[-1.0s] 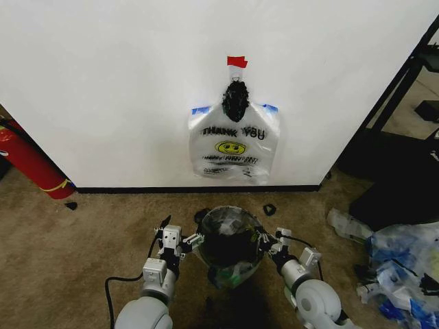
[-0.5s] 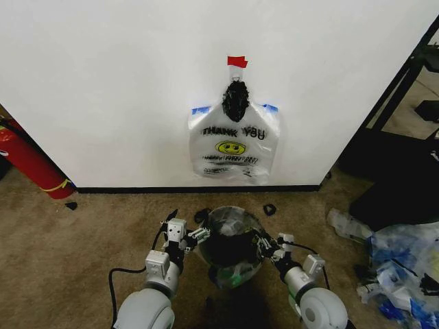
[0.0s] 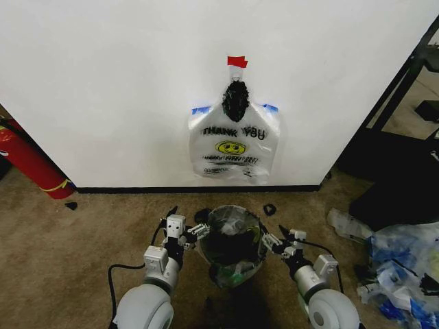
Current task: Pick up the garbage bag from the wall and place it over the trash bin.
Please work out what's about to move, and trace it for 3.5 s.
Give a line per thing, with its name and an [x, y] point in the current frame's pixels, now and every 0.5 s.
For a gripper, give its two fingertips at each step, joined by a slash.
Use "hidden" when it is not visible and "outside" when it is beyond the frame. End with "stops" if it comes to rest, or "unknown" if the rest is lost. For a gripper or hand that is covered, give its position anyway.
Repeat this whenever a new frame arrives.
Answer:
robot's left gripper: [178, 207]/[207, 211] [170, 194]/[199, 196] [148, 172]/[179, 171] [149, 172]/[180, 171] [146, 171]/[178, 169] [149, 173]/[181, 171] [143, 174]/[174, 170] [144, 174]/[174, 170]
robot's right gripper: [278, 227]/[261, 225] [311, 200]/[282, 204] [333, 193]/[298, 198] [338, 197]/[302, 200] [348, 195]/[310, 197] [350, 192]/[311, 195] [351, 191]/[312, 193] [350, 188]/[311, 191]

